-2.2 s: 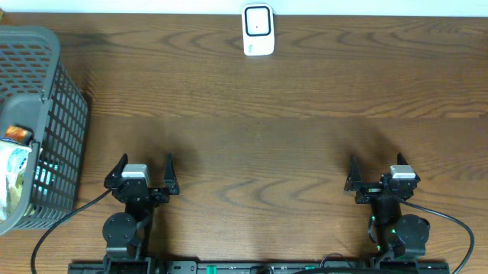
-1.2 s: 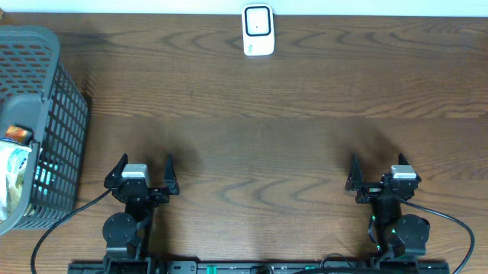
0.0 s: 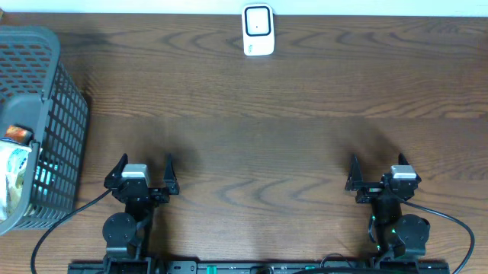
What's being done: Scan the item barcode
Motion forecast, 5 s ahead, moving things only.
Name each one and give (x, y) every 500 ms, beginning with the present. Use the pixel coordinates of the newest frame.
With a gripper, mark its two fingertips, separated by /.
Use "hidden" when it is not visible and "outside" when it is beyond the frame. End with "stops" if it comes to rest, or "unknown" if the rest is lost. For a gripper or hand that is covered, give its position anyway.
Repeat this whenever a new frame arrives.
left gripper: (125, 154)/(169, 154) (125, 154)/(169, 154) (125, 154)/(169, 154) (131, 153)/(175, 154) (130, 140)/(179, 155) (82, 88)/(157, 107) outside outside (0, 122)/(11, 128) (2, 129)/(18, 132) (6, 142)/(29, 140)

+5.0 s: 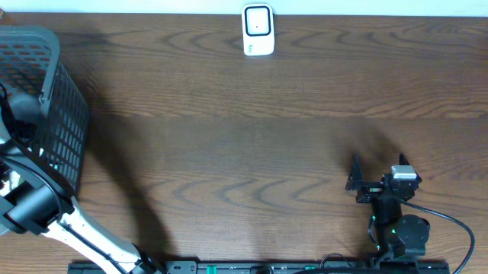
white snack bag with blue edges: (8, 175) (8, 174) (7, 165) (7, 142) (9, 162) (10, 165) (11, 167) (11, 166) (12, 162) (10, 154) (15, 160)
small teal packet: hidden hidden (41, 166) (41, 166) (41, 166) (41, 166) (41, 166) (39, 163) (32, 152) (18, 139) (36, 147)
left gripper: (6, 142)/(29, 140) (8, 140)/(26, 139) (9, 139)/(24, 137) outside outside outside (3, 131)/(29, 128) (10, 142)/(26, 139) (6, 139)/(20, 137) (0, 129)/(7, 128) (0, 141)/(17, 138)

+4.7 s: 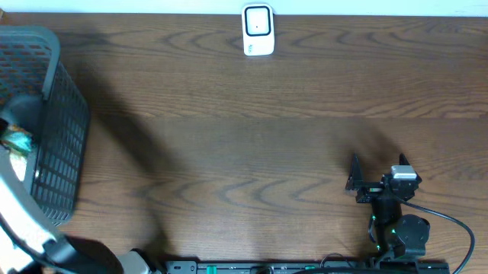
white snack bag with blue edges: (11, 157) (17, 163) (17, 163) (20, 161) (20, 161) (20, 161) (20, 161) (18, 159) (12, 146) (34, 98) (120, 99)
small teal packet: (20, 141) (47, 151) (47, 152) (49, 157) (49, 157) (49, 157) (49, 157) (48, 156) stops
left gripper: (0, 129)/(8, 128) (0, 149)/(23, 145) (2, 151)/(26, 145) (14, 160)/(37, 152) (15, 160)/(37, 152) (16, 162)/(36, 154) (19, 162)/(34, 155) (18, 159)/(29, 154) (6, 145)/(18, 141) (16, 99)/(30, 97) (66, 81)/(90, 80)

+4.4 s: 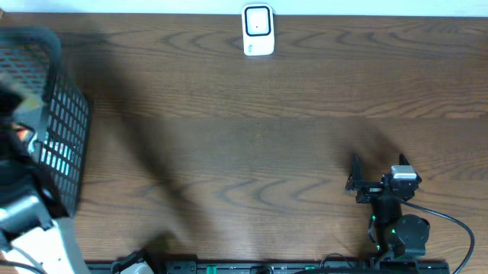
white snack bag with blue edges: (17, 97) (102, 99) (188, 100) (274, 102) stops
small teal packet: (47, 152) (47, 152) (47, 152) (47, 152) (47, 152) (47, 152) (47, 152) (47, 153) (44, 155) hidden (116, 33)
left gripper: (6, 102)/(18, 100) (56, 85)/(78, 83) (106, 67)/(138, 66) (156, 50)/(198, 49) outside (3, 146)/(32, 134) (8, 148)/(34, 135) (16, 150)/(36, 138) (24, 149)/(34, 143) outside (110, 40)/(124, 38)

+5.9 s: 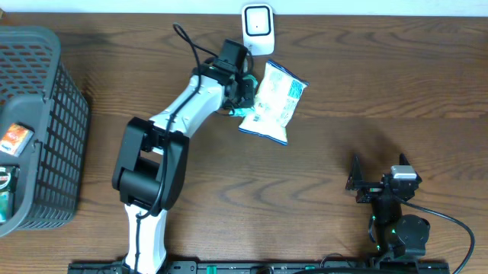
white snack bag with blue edges: (274, 102) (292, 104) (296, 103) (297, 102) (301, 102) stops
small teal packet: (244, 97) (267, 109) (264, 113) (257, 115) stops
left gripper: (241, 94)/(253, 97) (263, 102)/(275, 107) (256, 95)/(273, 100) (251, 85)/(272, 91) (268, 78)/(289, 85) (216, 61)/(240, 65) (81, 90)/(99, 92) (2, 111)/(19, 110) (7, 119)/(32, 114) (8, 131)/(34, 131) (8, 136)/(29, 142)

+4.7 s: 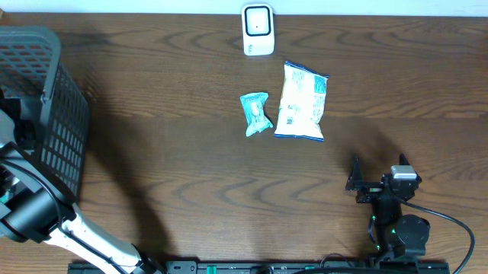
small orange tissue pack: hidden hidden hidden hidden (135, 36) hidden (234, 90) stops
left gripper: (8, 137)/(32, 142) (8, 135)/(27, 141) (20, 122)/(40, 128) (83, 68)/(104, 78) (158, 52)/(179, 63) (218, 81)/(239, 91) (205, 75)/(230, 83) (39, 111)/(61, 110) (1, 152)/(25, 148) (0, 174)/(23, 170) (0, 181)/(23, 177)

